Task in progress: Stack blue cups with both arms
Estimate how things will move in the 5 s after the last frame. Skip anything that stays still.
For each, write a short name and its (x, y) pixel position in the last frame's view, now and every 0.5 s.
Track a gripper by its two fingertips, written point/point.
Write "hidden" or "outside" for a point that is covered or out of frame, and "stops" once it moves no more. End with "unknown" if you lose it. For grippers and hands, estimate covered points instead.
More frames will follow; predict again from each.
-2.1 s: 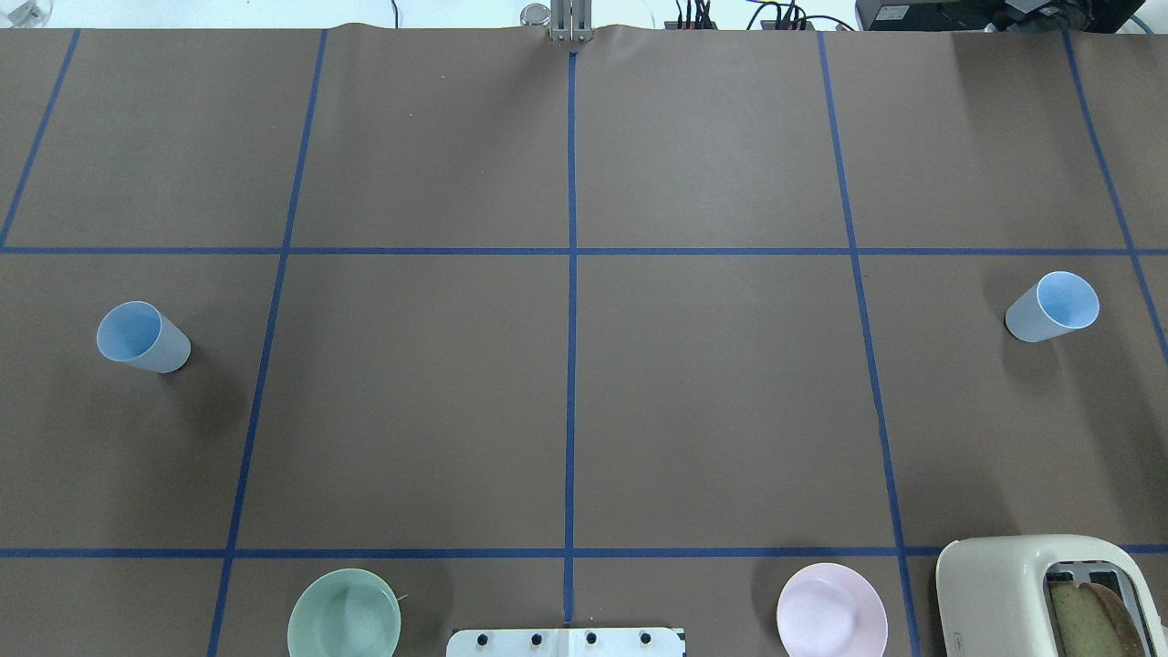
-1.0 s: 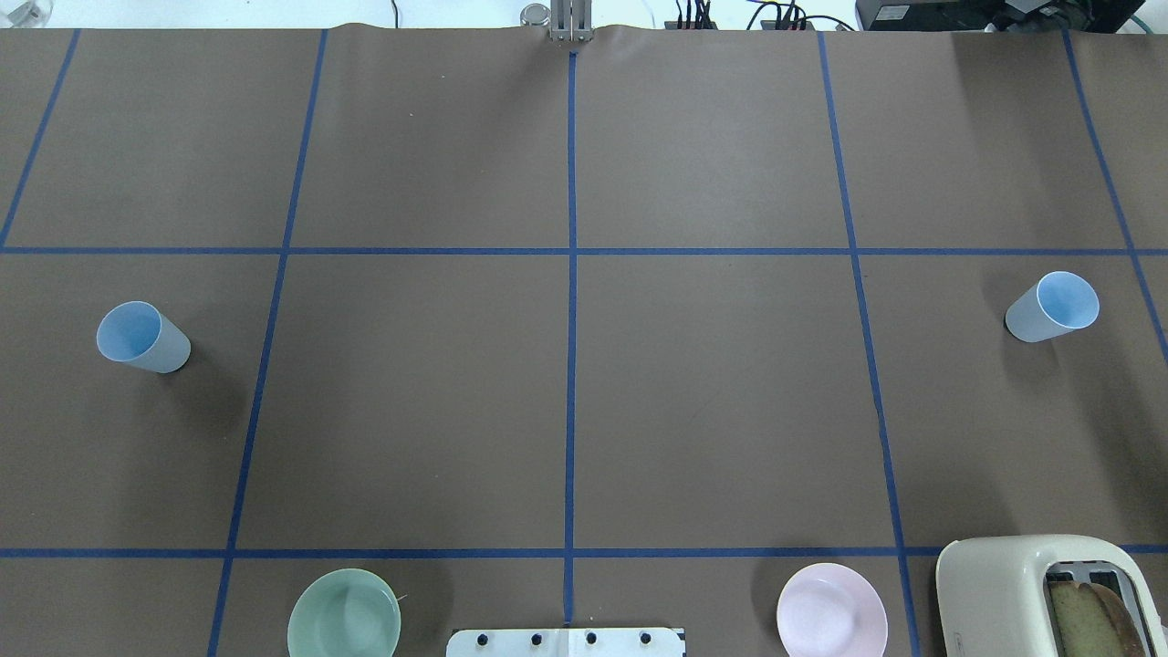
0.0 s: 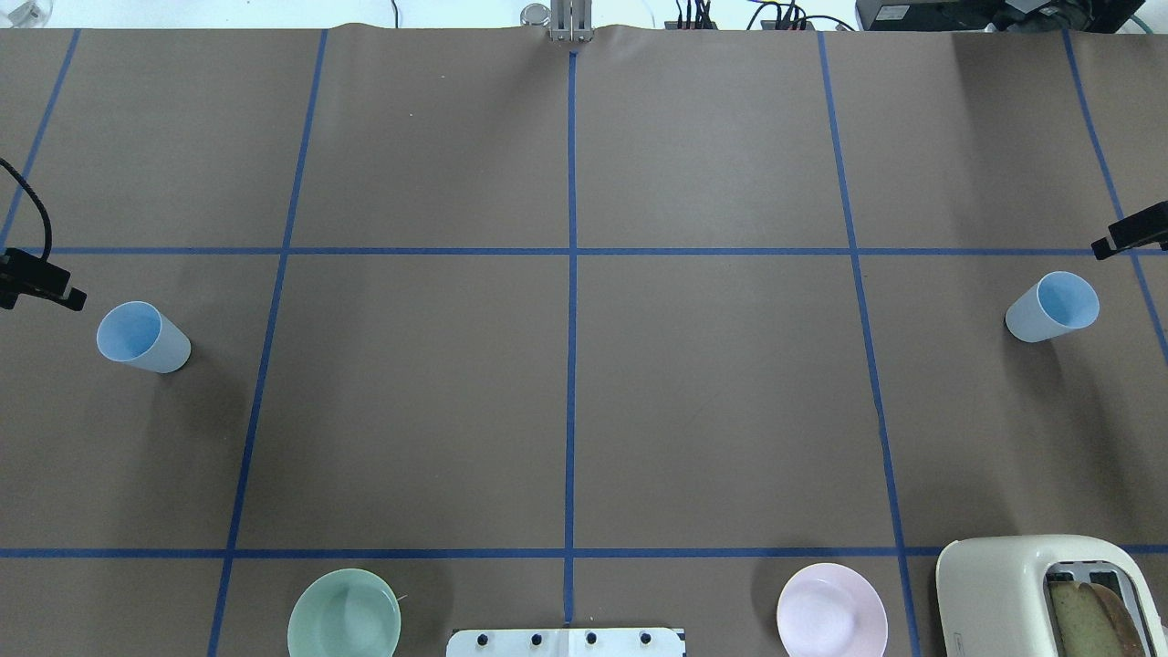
light blue cup: (142, 338) (142, 338) (142, 338) (144, 337) (154, 334) (235, 295) (325, 263) (431, 256) (513, 275) (540, 289) (566, 303)
robot's left gripper: (18, 300)/(81, 302) (40, 313)/(104, 314) (67, 330)/(124, 332) (91, 338)/(130, 339) (121, 334)/(123, 334) (175, 294)/(177, 294) (297, 264)/(299, 264) (405, 259)/(406, 259) (485, 274)/(487, 274) (525, 291)/(527, 291) (537, 300)/(539, 300)
robot's right gripper: (1101, 256)/(1161, 247) (1077, 262)/(1136, 252) (1083, 272)/(1141, 263) (1083, 273)/(1142, 264) (1083, 273)/(1142, 264) (1085, 275)/(1143, 265) (1089, 281)/(1145, 271) (1091, 291)/(1143, 282) (1085, 304)/(1134, 293) (1077, 306)/(1127, 294) (1073, 309)/(1118, 297)

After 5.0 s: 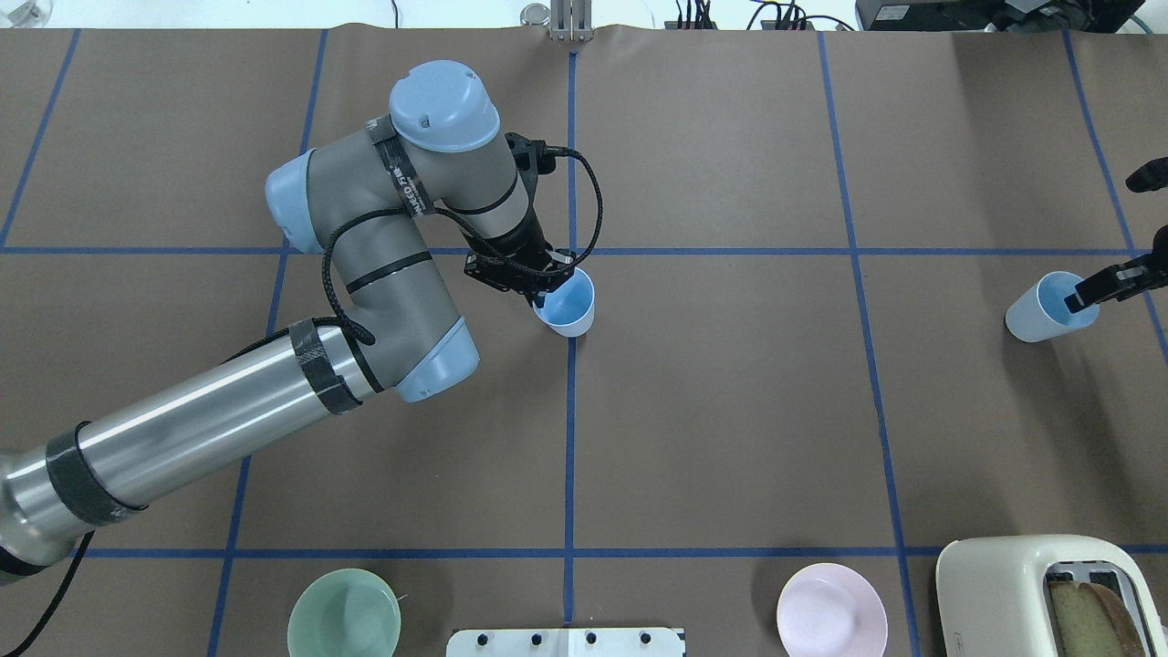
light blue cup: (1053, 307) (1047, 303) (1041, 300) (1035, 296) (1026, 284) (999, 241) (905, 229) (773, 243) (667, 259) (607, 279) (564, 289)
robot's left gripper: (537, 300)/(538, 300) (537, 301)/(540, 301) (530, 296)/(557, 297) (501, 270)/(567, 273) (446, 237)/(512, 237) (332, 187)/(394, 188) (187, 129)/(250, 141) (74, 136)/(135, 154) (18, 163)/(77, 183) stops
robot's right gripper: (1073, 309)/(1120, 297) (1073, 308)/(1090, 303) (1071, 302)/(1079, 300) (1063, 291)/(1067, 289) (1056, 282)/(1059, 281) (1031, 236)/(1034, 236) (959, 200)/(963, 199) (805, 225)/(810, 226) (687, 263)/(692, 264) (631, 289)/(636, 289) (596, 284)/(601, 284)

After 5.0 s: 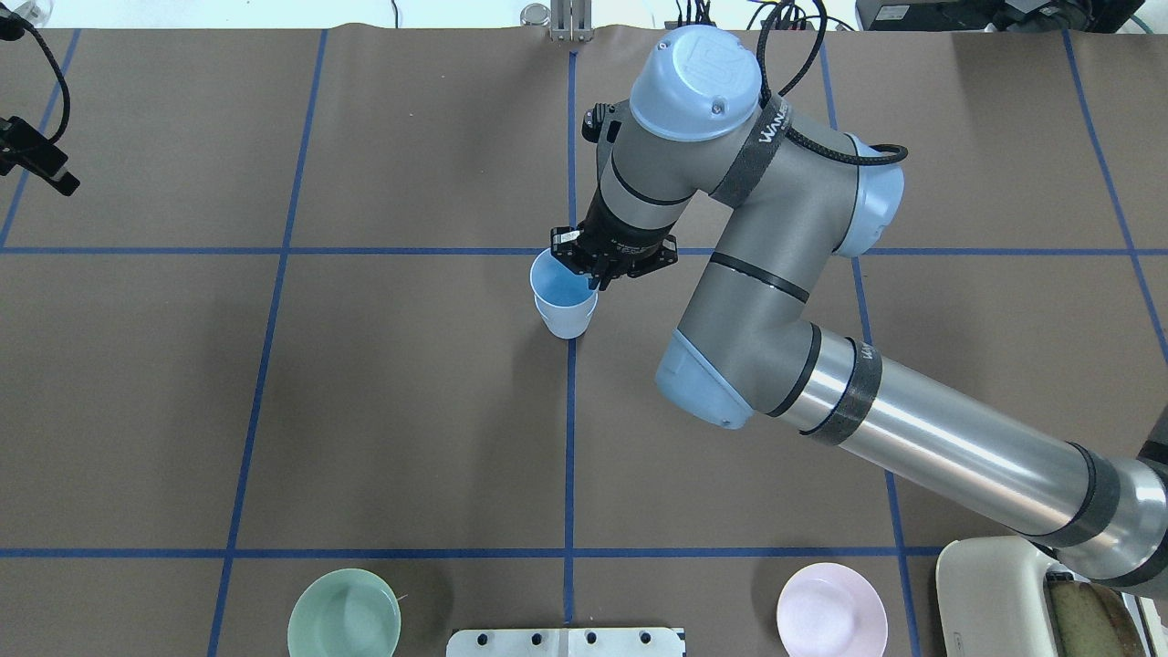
light blue cup: (564, 290) (563, 279) (557, 266) (553, 265) (557, 270) (560, 280) (563, 290) stops
robot's left gripper: (11, 169)/(70, 188) (12, 169)/(71, 188) (11, 169)/(70, 189) (11, 169)/(70, 189) (12, 170)/(71, 189) (12, 170)/(71, 189) (12, 169)/(72, 188) (12, 162)/(71, 181) outside/(44, 167) outside outside
robot's right gripper: (597, 284)/(602, 284) (597, 274)/(602, 275) (589, 264)/(595, 264) (585, 261)/(592, 262) (588, 266)/(595, 266) (588, 267)/(596, 268) (584, 268)/(602, 269) (590, 248)/(645, 250) (757, 169)/(827, 167) (950, 147)/(1024, 138) (1126, 156)/outside

